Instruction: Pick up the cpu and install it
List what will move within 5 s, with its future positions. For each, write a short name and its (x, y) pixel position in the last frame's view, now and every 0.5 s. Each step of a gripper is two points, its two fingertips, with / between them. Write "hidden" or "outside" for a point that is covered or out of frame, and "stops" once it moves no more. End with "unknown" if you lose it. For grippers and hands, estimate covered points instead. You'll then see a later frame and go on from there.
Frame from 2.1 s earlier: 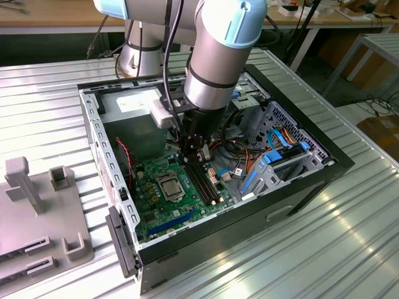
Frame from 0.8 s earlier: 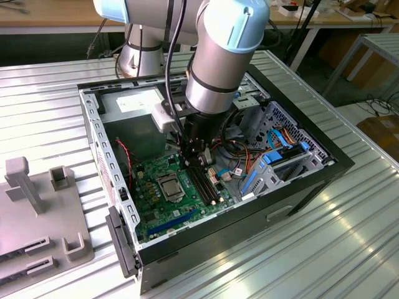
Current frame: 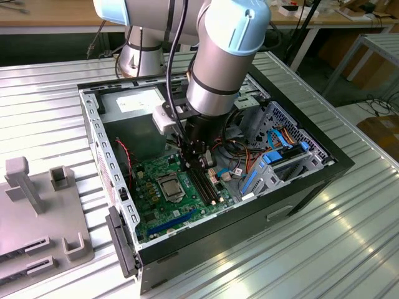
metal CPU socket lever: (179, 171) (179, 171) (179, 172) (179, 174) (180, 175) (180, 176) (180, 177) (180, 178) (181, 179) stops
gripper: (185, 169)/(185, 169) (186, 170)/(186, 170) (186, 172)/(186, 172) (187, 175)/(187, 175) (188, 177)/(188, 177) (188, 178)/(188, 179) (189, 180)/(189, 180) (188, 181)/(188, 181) (188, 182)/(188, 182) (187, 188)/(187, 188) (188, 189)/(188, 189)

